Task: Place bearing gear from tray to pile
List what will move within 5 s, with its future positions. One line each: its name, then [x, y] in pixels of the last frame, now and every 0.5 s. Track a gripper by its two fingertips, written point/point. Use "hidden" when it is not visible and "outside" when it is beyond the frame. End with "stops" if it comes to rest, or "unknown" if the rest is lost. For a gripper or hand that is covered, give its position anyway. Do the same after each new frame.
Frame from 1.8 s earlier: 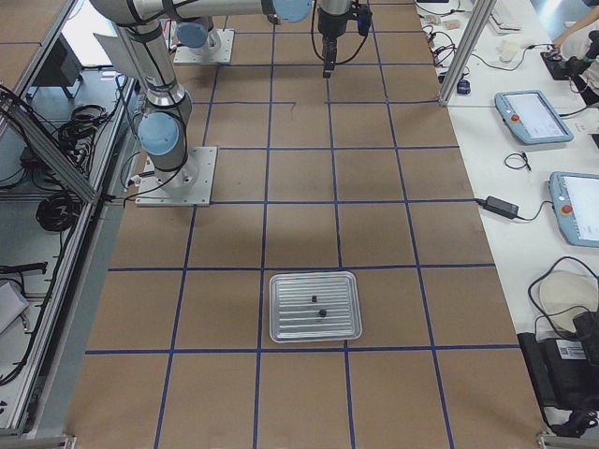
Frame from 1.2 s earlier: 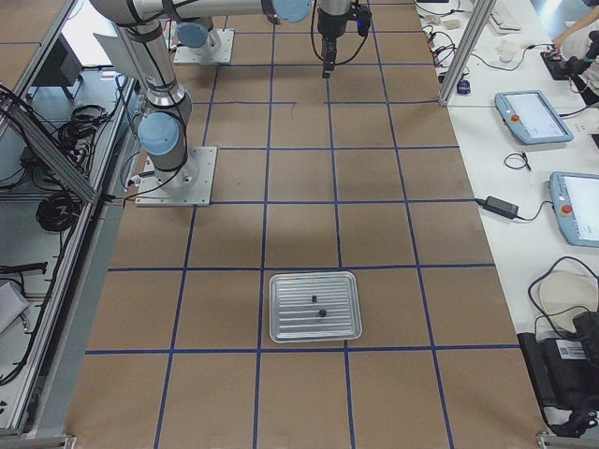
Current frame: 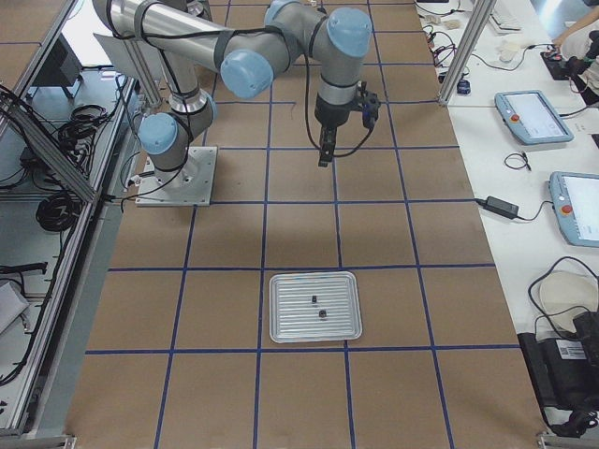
small black bearing gear: [314, 299] [314, 299] [314, 299] [314, 299] [314, 299] [314, 299] [322, 258] [331, 205] [340, 152] [334, 126] [322, 109]
robot's right gripper: [324, 145]/[322, 172] [325, 220]/[321, 250] [332, 267]/[330, 296] [324, 281]/[322, 310] [318, 286]/[316, 310] [315, 291]/[313, 309] [313, 296]/[313, 304] [332, 265]/[332, 272] [346, 162]/[346, 167] [327, 93]/[327, 98] [312, 86]/[312, 90]

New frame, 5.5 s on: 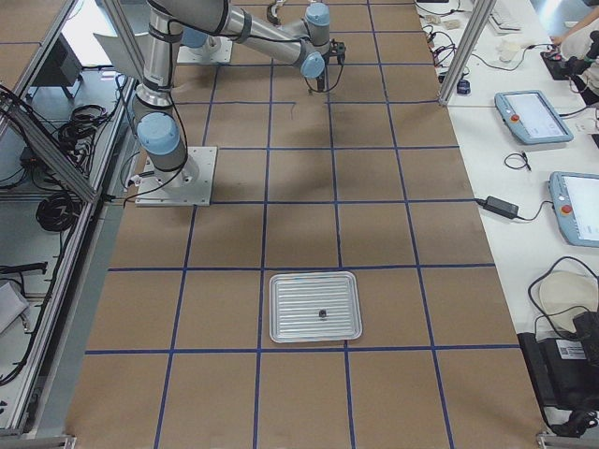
small black bearing gear: [311, 93] [311, 93] [311, 93] [311, 93] [311, 93] [311, 93] [311, 93] [313, 90] [317, 82] [319, 79] hidden
small black bearing gear: [322, 313] [322, 313] [322, 313] [322, 313] [322, 313] [322, 313] [322, 313] [325, 312] [333, 309] [338, 257] [341, 154]
robot's left gripper: outside outside/[319, 8] [320, 29]/[313, 42] [322, 56]/[309, 66] [323, 74]/[308, 82] [319, 83]/[305, 89] [316, 87]/[304, 92] [312, 90]/[307, 92] [316, 85]/[313, 86] [335, 40]/[333, 42] [331, 5]/[330, 6]
robot's right gripper: [319, 77]/[320, 90] [337, 101]/[342, 119] [338, 172]/[341, 194] [320, 240]/[326, 268] [324, 286]/[333, 315] [323, 295]/[331, 322] [321, 301]/[327, 321] [322, 307]/[325, 317] [324, 306]/[326, 314] [352, 239]/[353, 246] [357, 139]/[356, 144]

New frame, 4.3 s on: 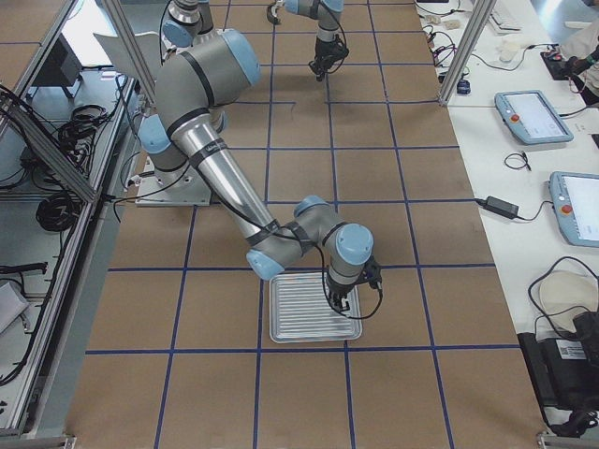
small black bearing gear: [337, 307] [340, 204] [341, 107] [319, 86] stops
robot's left gripper: [325, 68]/[323, 69] [336, 19]/[334, 21] outside outside outside outside outside outside/[315, 4] [331, 16]/[329, 28] [330, 43]/[329, 57] [326, 62]/[323, 75]
robot's right gripper: [338, 283]/[340, 291] [360, 187]/[360, 193] [343, 104]/[342, 109] [317, 82]/[316, 86] [319, 74]/[315, 83] [340, 82]/[339, 100] [328, 57]/[328, 76] [319, 51]/[319, 69] [322, 62]/[321, 80] [329, 61]/[328, 79] [330, 61]/[329, 79]

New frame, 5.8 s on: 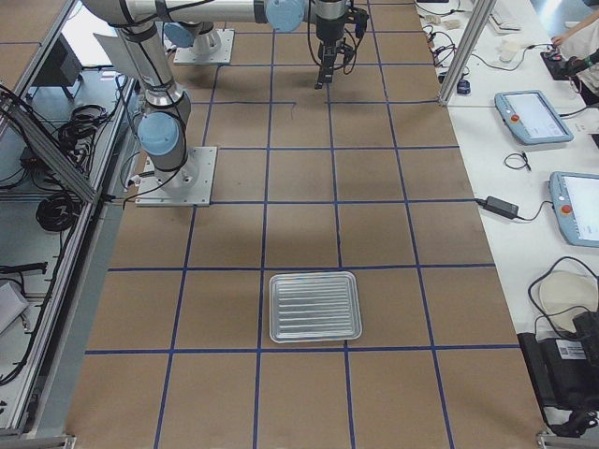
robot's left gripper: [322, 74]/[319, 86] [320, 77]/[317, 87] [317, 79]/[315, 87] [315, 80]/[314, 84] [325, 62]/[325, 66] [334, 27]/[335, 30] [321, 5]/[322, 8] [305, 4]/[306, 7] [302, 7]/[303, 9] stops

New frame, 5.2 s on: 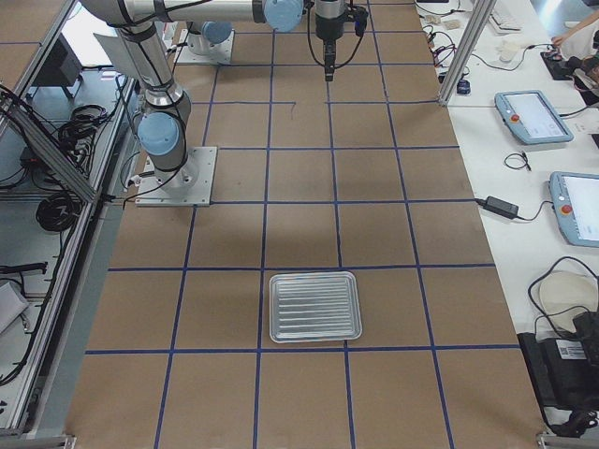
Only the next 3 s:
robot's left gripper: [302, 8]/[303, 11] [302, 5]/[304, 12] outside/[313, 9] outside outside outside outside

